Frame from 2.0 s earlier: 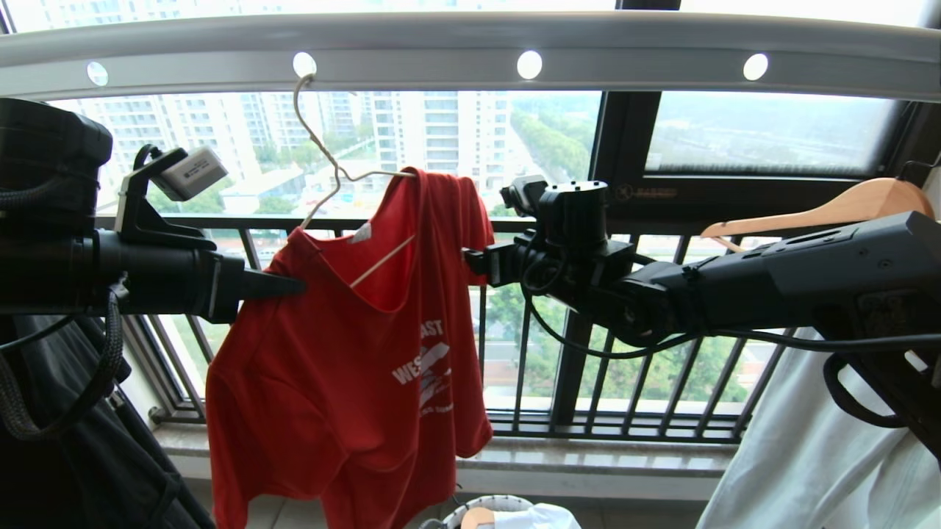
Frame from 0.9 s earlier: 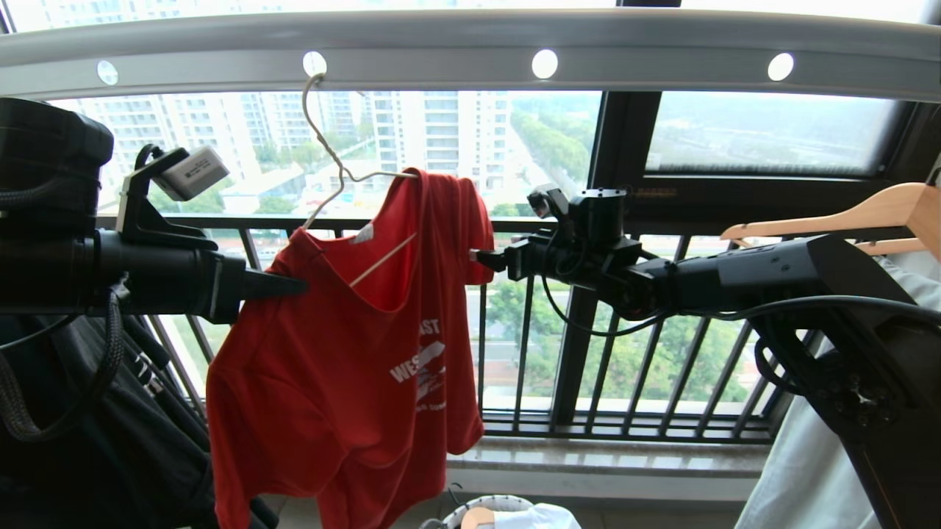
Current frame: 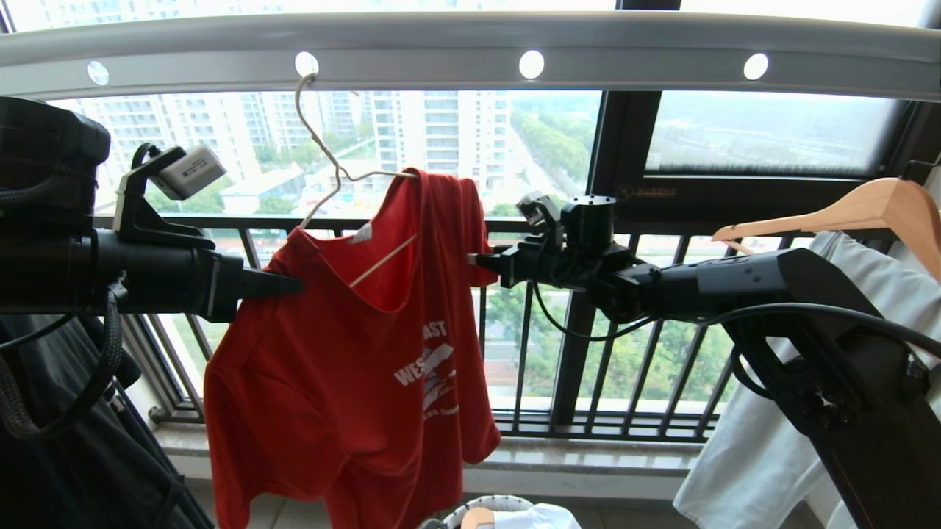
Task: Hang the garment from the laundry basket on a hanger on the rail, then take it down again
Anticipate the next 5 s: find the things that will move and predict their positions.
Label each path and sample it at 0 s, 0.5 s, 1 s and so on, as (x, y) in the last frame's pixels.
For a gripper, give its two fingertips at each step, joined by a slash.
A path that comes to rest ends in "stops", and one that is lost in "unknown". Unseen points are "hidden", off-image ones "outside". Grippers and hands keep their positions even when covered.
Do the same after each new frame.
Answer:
red printed T-shirt: (353, 366) (351, 365) (355, 366) (359, 368) (356, 368) (352, 367) (353, 362) (362, 358) (329, 373) (298, 384) (280, 391)
thin wire hanger: (346, 217) (349, 219) (350, 220) (351, 220) (350, 220) (350, 220) (348, 219) (345, 216) (327, 224) (302, 231) (282, 237)
robot's left gripper: (300, 282)/(303, 283) (300, 282)/(303, 282) (300, 282)/(303, 282) (299, 280)/(302, 281) (299, 280)/(302, 281) (299, 280)/(303, 281) (301, 283)/(304, 284) (305, 288)/(308, 289) (299, 288)/(316, 293) (271, 299)/(309, 314) (207, 360)/(258, 396)
robot's right gripper: (470, 256)/(485, 248) (485, 253)/(486, 253) (511, 254)/(512, 254) (524, 267)/(525, 267) (536, 265)/(541, 264) (525, 262)/(556, 255) (511, 223)/(521, 220) (488, 222)/(489, 222) (484, 230)/(485, 230) (492, 248)/(493, 248) (508, 267)/(509, 266)

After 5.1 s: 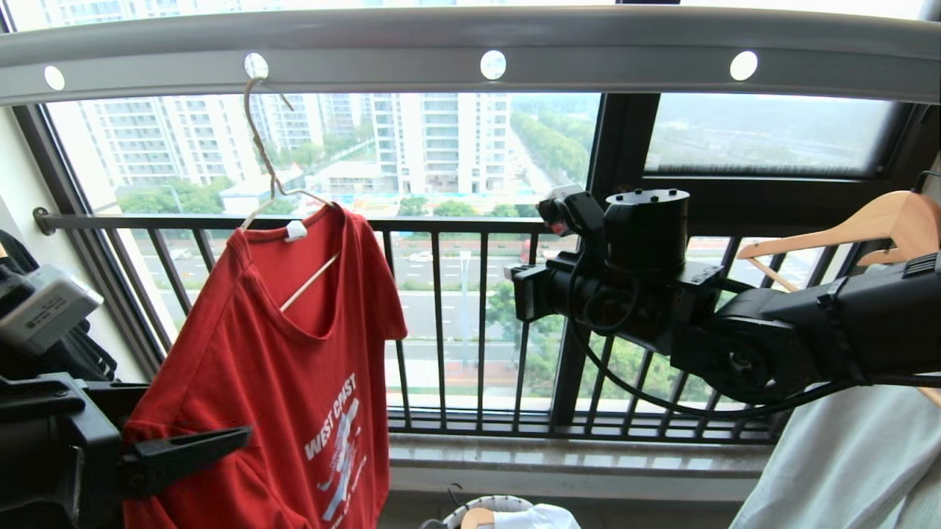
red printed T-shirt: (275, 392) (276, 396) (282, 396) (289, 394) (277, 398) (266, 401) (263, 402) (272, 399) (279, 392) (255, 398) (243, 402)
thin wire hanger: (276, 238) (277, 240) (288, 242) (297, 240) (284, 244) (270, 248) (271, 246) (293, 238) (306, 233) (285, 241) (270, 250)
robot's left gripper: (189, 386)/(247, 427) (160, 478)/(214, 525) (181, 513)/(184, 515) outside outside outside outside (169, 520)/(172, 521) (180, 515)/(183, 516) (143, 489)/(179, 505) outside/(89, 481)
robot's right gripper: (510, 269)/(511, 269) (511, 274)/(513, 274) (511, 279)/(512, 278) (512, 282)/(513, 281) (513, 280)/(514, 280) (460, 262)/(461, 261) (392, 232)/(393, 231) (350, 229)/(352, 228) (325, 228)/(328, 227) (346, 239)/(348, 239) (371, 255)/(373, 255)

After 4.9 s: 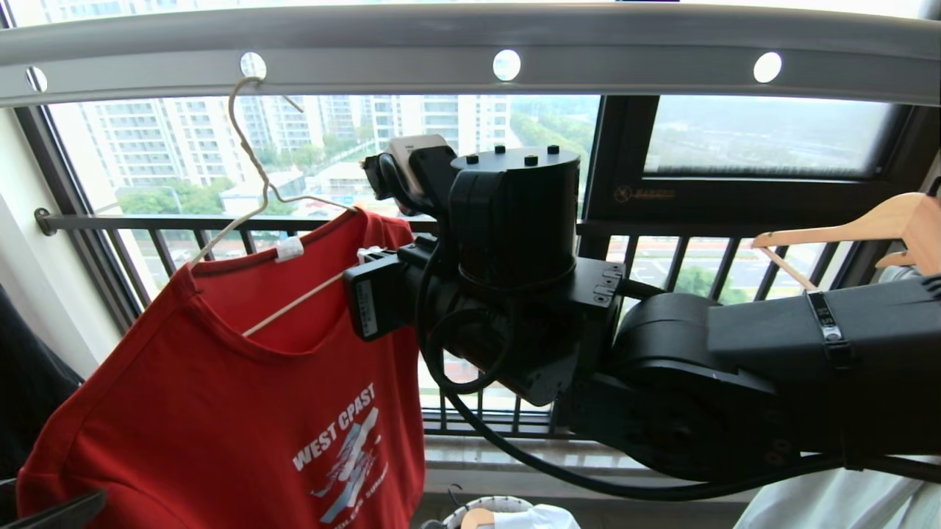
red printed T-shirt: (243, 403) (248, 400) (261, 391) (286, 379) (291, 380) (273, 392) (259, 402) (259, 400) (270, 389) (288, 380) (287, 381)
thin wire hanger: (271, 250) (266, 251) (283, 241) (300, 233) (302, 232) (288, 238) (271, 244) (271, 242) (283, 236) (298, 232) (299, 233)
robot's left gripper: (4, 485)/(100, 491) outside/(11, 466) outside outside outside outside outside stops
robot's right gripper: (368, 254)/(370, 253) (404, 275)/(406, 274) (518, 314)/(519, 314) (789, 276)/(791, 276) outside outside outside outside stops

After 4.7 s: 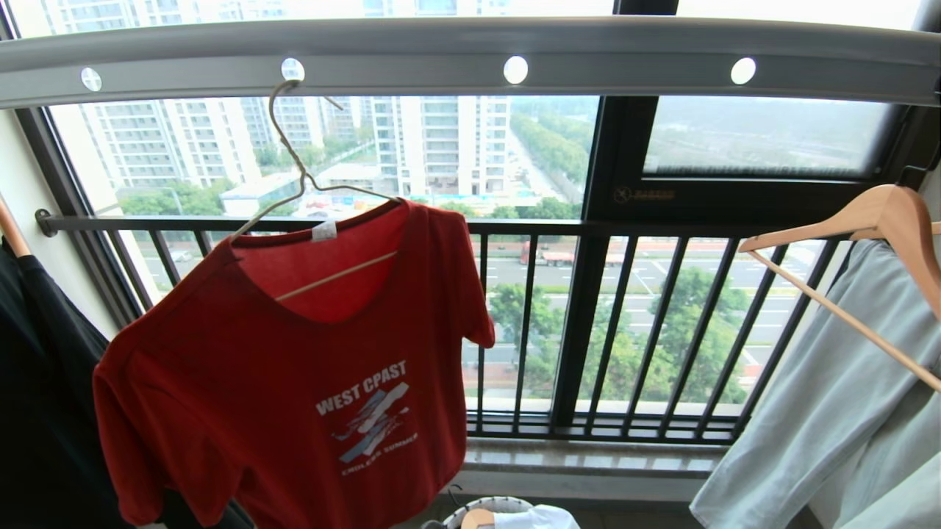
red printed T-shirt: (296, 376) (279, 385) (263, 394) (250, 401) (259, 395) (278, 384) (283, 380) (271, 386) (256, 395) (251, 400) (258, 389)
thin wire hanger: (306, 231) (292, 235) (279, 239) (268, 242) (277, 239) (294, 234) (299, 231) (289, 235) (276, 240) (270, 242) (278, 232)
robot's left gripper: outside outside outside outside outside outside/(3, 272) (128, 197)/(190, 232) (196, 179)/(268, 210) (228, 194)/(297, 223) (254, 196)/(318, 222) (286, 208)/(298, 213)

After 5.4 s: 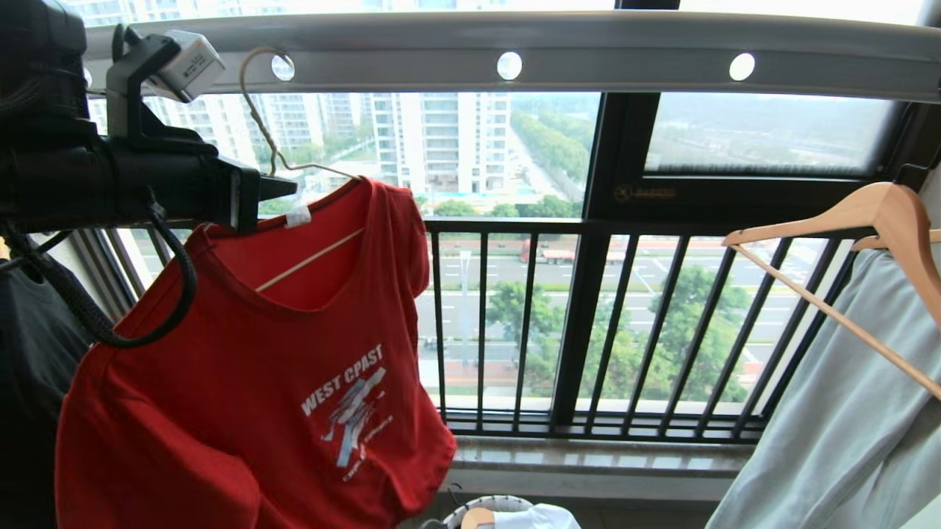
red printed T-shirt: (257, 373) (243, 360) (223, 408) (255, 487) (331, 478) (371, 479) (372, 482) (374, 484) (375, 486) (379, 470) (397, 466)
thin wire hanger: (279, 209) (265, 192) (233, 239) (237, 380) (324, 394) (365, 406) (372, 408) (374, 411) (376, 413) (377, 393) (388, 386)
robot's left gripper: (289, 180)/(293, 182) (279, 167)/(283, 169) (257, 186)/(261, 187) (253, 340)/(257, 343) (333, 364)/(336, 367) (376, 380)/(379, 382) (382, 382)/(385, 384) (382, 381)/(386, 383) (386, 387)/(389, 389) (383, 367)/(387, 369) (394, 362)/(398, 364)
robot's right gripper: outside outside outside outside outside outside outside outside (842, 306)/(843, 306) (635, 309)/(637, 309) (534, 373)/(553, 367)

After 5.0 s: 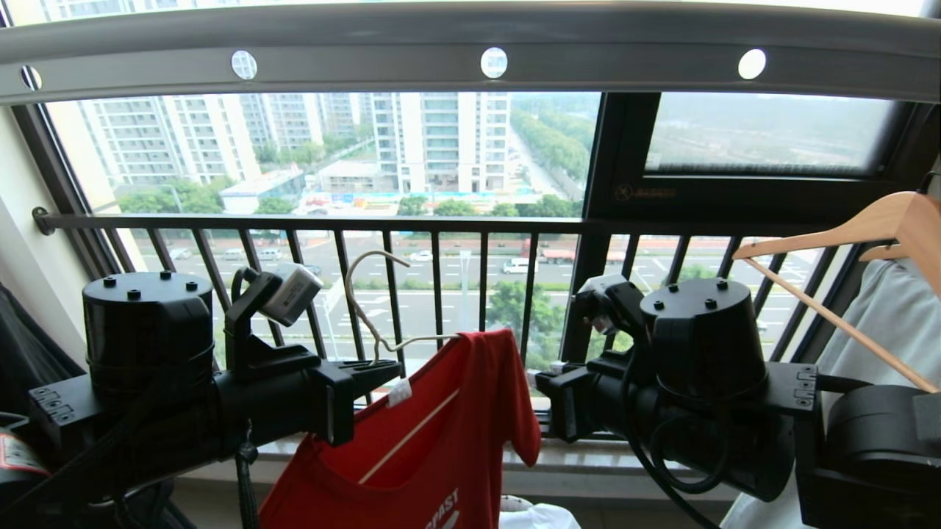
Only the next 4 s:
red printed T-shirt: (397, 466) (400, 460) (396, 457) (396, 455) (398, 453) (399, 451) (407, 447) stops
thin wire hanger: (388, 386) (394, 381) (394, 379) (392, 375) (392, 373) (393, 371) (397, 369) (403, 366) (406, 363)
robot's right gripper: (534, 373)/(553, 367) (484, 399)/(538, 380) (464, 373)/(533, 359) (462, 362)/(535, 352) (479, 349)/(552, 341) (503, 342)/(556, 338) (537, 324)/(538, 324) (560, 300)/(561, 301) (565, 313)/(566, 313)

